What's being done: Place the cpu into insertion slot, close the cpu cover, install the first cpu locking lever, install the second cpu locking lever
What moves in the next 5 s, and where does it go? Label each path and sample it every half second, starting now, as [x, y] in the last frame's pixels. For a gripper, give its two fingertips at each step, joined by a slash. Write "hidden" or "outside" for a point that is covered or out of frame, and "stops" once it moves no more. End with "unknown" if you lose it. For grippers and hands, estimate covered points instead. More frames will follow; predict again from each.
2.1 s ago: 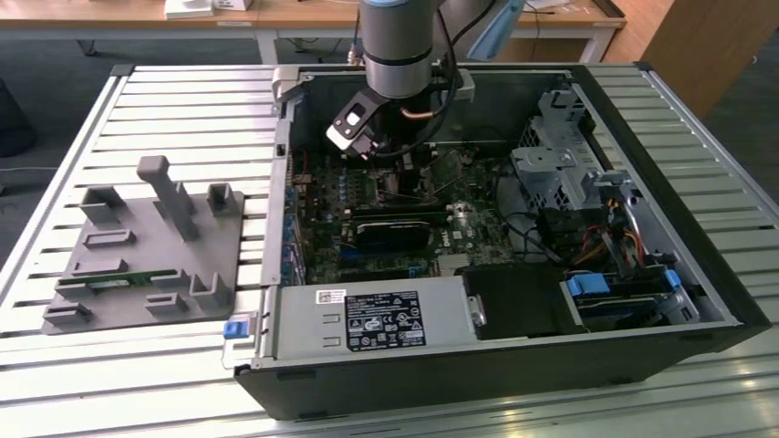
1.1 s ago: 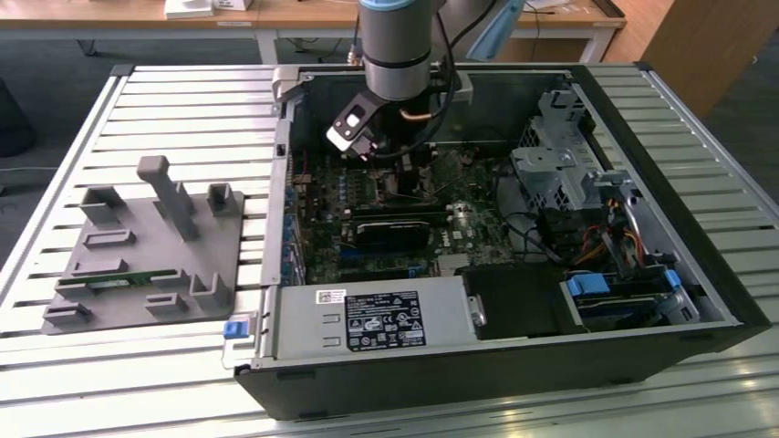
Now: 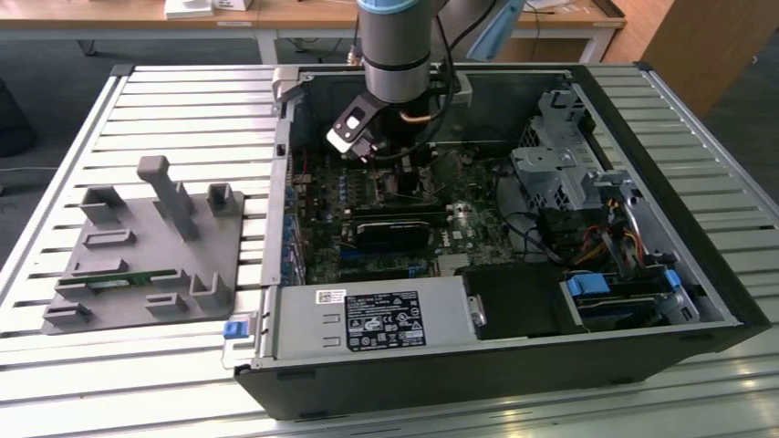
gripper: [403, 205]/[399, 185] [403, 206]/[399, 184] [404, 206]/[399, 182] [404, 204]/[399, 180] [403, 200]/[400, 183] [403, 195]/[401, 187] [402, 191]/[402, 191] stops

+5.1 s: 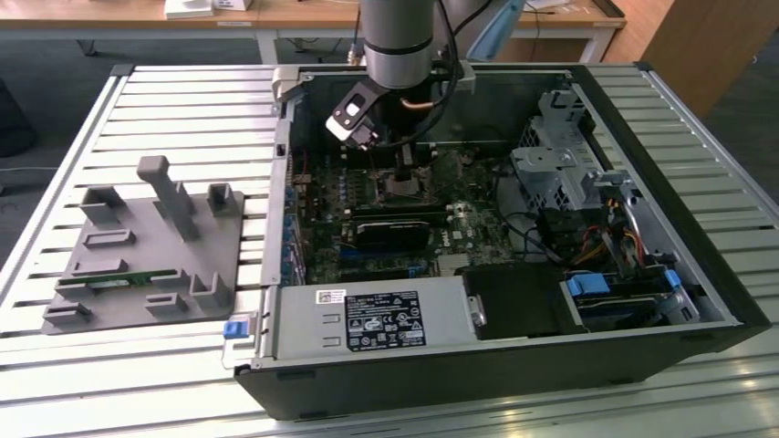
gripper: [402, 187]/[402, 187] [402, 186]/[402, 186] [402, 185]/[402, 184] [403, 183]/[403, 183] [403, 181]/[403, 181] [403, 180]/[403, 180] [403, 178]/[403, 178] [403, 177]/[403, 177] [403, 177]/[403, 176] [404, 172]/[404, 171] [405, 162]/[405, 162]

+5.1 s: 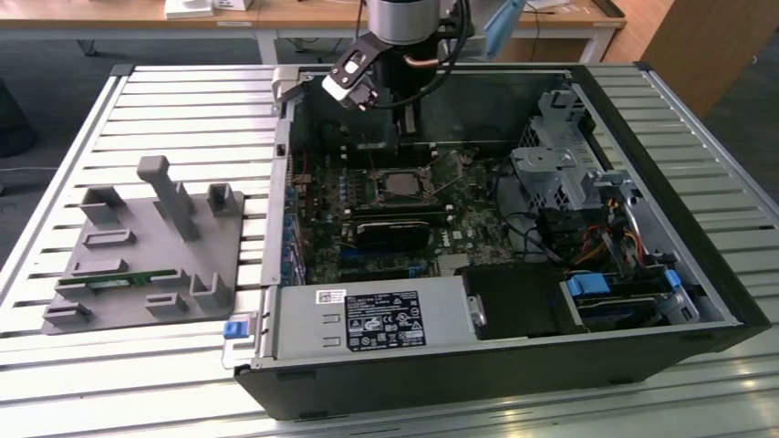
gripper: [405, 161]/[405, 161] [405, 162]/[405, 162] [408, 163]/[408, 163] [417, 162]/[417, 162] [419, 161]/[419, 161] [420, 160]/[419, 159] [422, 160]/[422, 159] [425, 159]/[425, 159] [428, 159]/[428, 159] stops

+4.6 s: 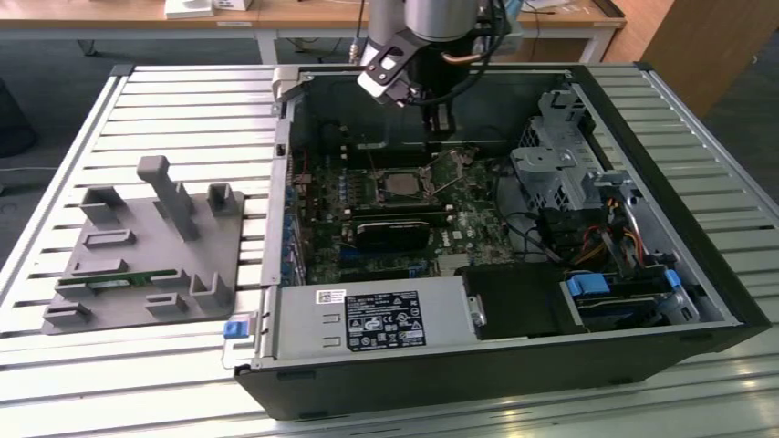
gripper: [431, 159]/[431, 159] [434, 159]/[434, 159] [436, 159]/[436, 159] [439, 159]/[439, 159] [444, 159]/[443, 159] [446, 159]/[446, 159] [448, 159]/[448, 159] [454, 159]/[454, 159] [458, 161]/[458, 161] [464, 162]/[464, 162] [469, 163]/[469, 163]

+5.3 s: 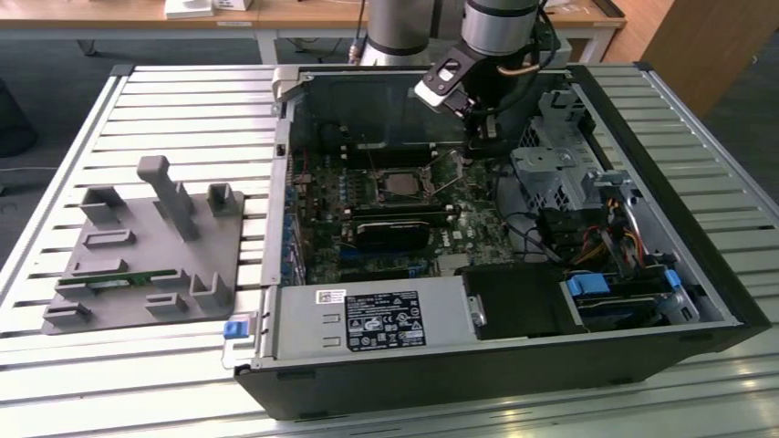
gripper: [470, 164]/[470, 164] [471, 166]/[471, 165] [471, 169]/[471, 169] [468, 170]/[468, 170] [460, 170]/[460, 170] [459, 170]/[459, 170] [458, 170]/[458, 170] [456, 170]/[456, 170] stops

